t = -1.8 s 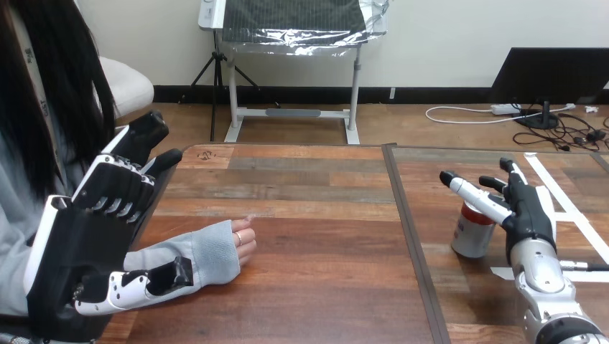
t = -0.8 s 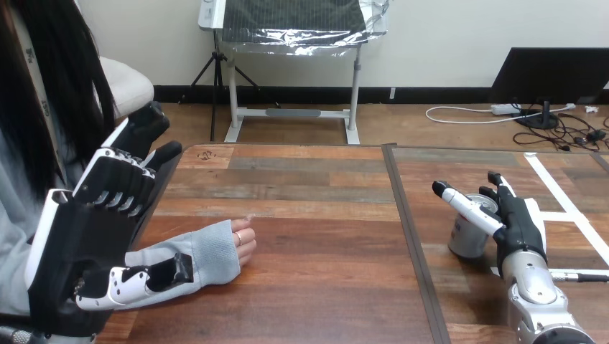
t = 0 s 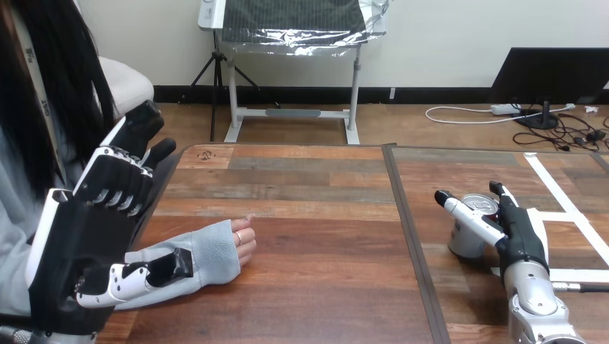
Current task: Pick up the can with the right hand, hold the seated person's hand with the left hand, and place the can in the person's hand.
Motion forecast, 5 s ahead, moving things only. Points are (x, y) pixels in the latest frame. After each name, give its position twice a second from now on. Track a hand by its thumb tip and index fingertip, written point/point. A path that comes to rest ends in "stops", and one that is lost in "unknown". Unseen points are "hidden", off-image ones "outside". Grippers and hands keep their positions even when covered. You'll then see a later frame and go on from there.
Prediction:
left robot hand: (188, 261)/(153, 105) (189, 265)/(154, 104) (190, 269)/(155, 103) (191, 275)/(152, 103) (192, 281)/(150, 103) (192, 285)/(147, 103) (190, 284)/(145, 102) stops
right robot hand: (437, 195)/(491, 184) (436, 197)/(492, 185) (435, 201)/(492, 186) (433, 208)/(490, 187) (432, 216)/(487, 188) (432, 221)/(485, 190) (438, 221)/(486, 195) (444, 221)/(487, 200) (447, 218)/(490, 203) (446, 218)/(489, 202) (439, 214)/(481, 197)

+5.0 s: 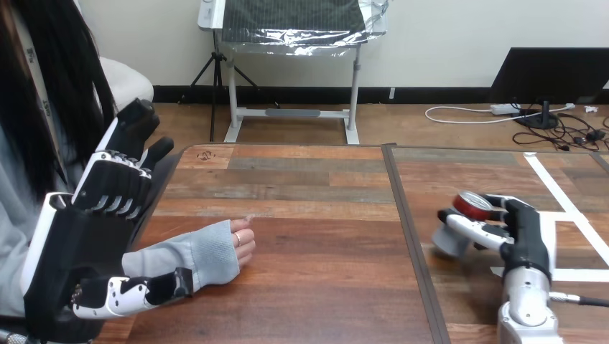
red and white can: (462, 224) (443, 216) (439, 202) (433, 192) (426, 190) (419, 193) (415, 197) stops
left robot hand: (189, 280)/(141, 102) (192, 273)/(148, 105) (217, 272)/(171, 110) (238, 276)/(195, 120) (243, 281)/(209, 132) (238, 281)/(212, 141) (232, 281)/(218, 150) (220, 281)/(225, 162) (207, 279)/(224, 172) (197, 285)/(220, 187) (190, 300)/(218, 214)
right robot hand: (439, 214)/(481, 197) (422, 207)/(460, 187) (417, 196)/(453, 173) (412, 186)/(447, 160) (403, 186)/(438, 158) (396, 192)/(428, 160) (393, 196)/(423, 163) (392, 197)/(422, 163) stops
human hand: (252, 219)/(253, 233) (256, 219)/(253, 236) (257, 222)/(253, 238) (257, 224)/(253, 239) (259, 225)/(254, 240) (261, 227)/(255, 242) (263, 229)/(257, 243) (266, 232)/(260, 245) (268, 235)/(261, 247) stops

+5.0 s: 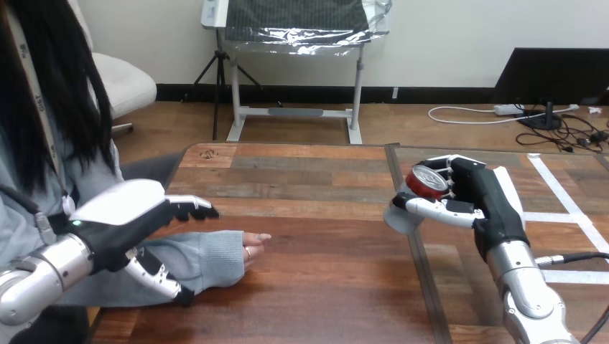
red and white can: (416, 200) (416, 212) (417, 224) (418, 236) (424, 245) (429, 254) stops
left robot hand: (190, 300)/(218, 214) (187, 305)/(214, 221) (184, 309)/(210, 227) (182, 313)/(206, 233) (182, 314)/(203, 233) (182, 315)/(200, 234) stops
right robot hand: (394, 200)/(418, 164) (395, 201)/(417, 167) (396, 202)/(416, 169) (397, 202)/(415, 171) (396, 201)/(414, 168) (396, 200)/(413, 166) (395, 200)/(413, 166) (395, 199)/(412, 164) (395, 198)/(415, 155) (393, 196)/(421, 141) (391, 194)/(428, 127)
human hand: (271, 237)/(264, 248) (274, 241)/(264, 252) (277, 245)/(265, 256) (281, 249)/(266, 260) (284, 250)/(269, 260) (288, 251)/(272, 261) (287, 254)/(272, 264) stops

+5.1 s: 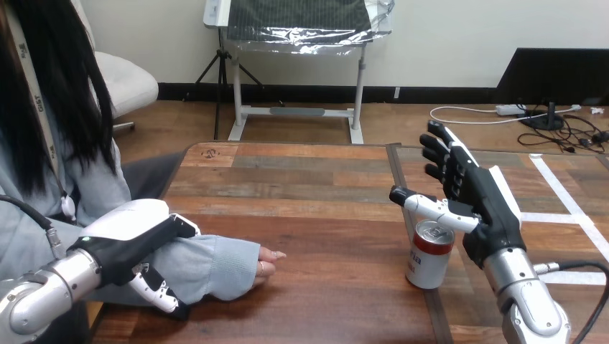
right robot hand: (391, 194)/(429, 124) (396, 199)/(437, 133) (393, 203)/(430, 143) (394, 210)/(426, 157) (396, 217)/(428, 166) (397, 223)/(429, 175) (397, 230)/(428, 185) (397, 238)/(427, 195) (398, 240)/(429, 197) (397, 242)/(430, 198) (392, 248)/(429, 200)

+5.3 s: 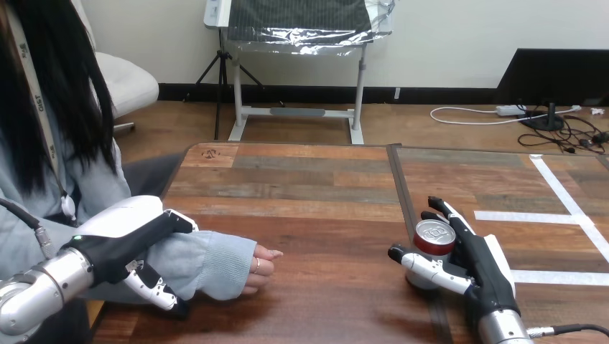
red and white can: (429, 254) (430, 254) (432, 254) (432, 254) (433, 254) (431, 255) (426, 255) (420, 256) (415, 254) (412, 248) (410, 244)
left robot hand: (186, 314)/(197, 237) (185, 314)/(196, 238) (184, 318)/(196, 243) (185, 318)/(199, 248) (188, 317)/(204, 253) stops
right robot hand: (389, 251)/(429, 201) (393, 255)/(429, 204) (399, 252)/(427, 214) (401, 249)/(429, 217) (401, 247)/(433, 219) (400, 247)/(433, 219) (396, 247)/(428, 218) (390, 248)/(418, 218) (385, 247)/(405, 220) (382, 241)/(400, 214) (380, 237)/(399, 210)
human hand: (283, 254)/(273, 267) (282, 256)/(273, 270) (280, 260)/(272, 275) (277, 262)/(269, 277) (274, 263)/(266, 278) (271, 263)/(264, 278) (269, 264)/(263, 279) (271, 266)/(264, 281) (275, 268)/(267, 283) (279, 274)/(271, 288) (280, 276)/(272, 289)

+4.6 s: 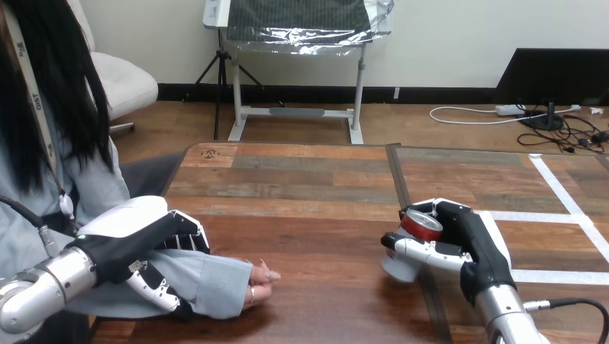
red and white can: (411, 246) (410, 243) (408, 240) (412, 235) (411, 235) (401, 240) (393, 241) (387, 240) (374, 242) (362, 252) (362, 255)
left robot hand: (191, 315)/(208, 254) (190, 315)/(206, 252) (188, 315)/(203, 250) (188, 317)/(202, 252) (187, 319)/(203, 255) (190, 319)/(207, 257) (199, 316)/(216, 253) (215, 310)/(230, 246) (227, 304)/(244, 239) (236, 296)/(252, 231) (239, 291)/(255, 227)
right robot hand: (382, 239)/(400, 213) (380, 237)/(398, 210) (379, 234)/(397, 206) (383, 229)/(401, 201) (383, 229)/(399, 200) (370, 236)/(387, 206) (363, 239)/(379, 205) (353, 235)/(370, 201) (340, 233)/(357, 200) (329, 233)/(344, 201) (325, 227)/(341, 194)
human hand: (280, 276)/(271, 290) (280, 276)/(272, 289) (280, 276)/(273, 289) (277, 277)/(270, 291) (276, 277)/(268, 293) (278, 278)/(271, 293) (284, 275)/(278, 288) (298, 258)/(304, 279) (312, 243)/(330, 283) (314, 222)/(345, 281) (314, 219)/(351, 281)

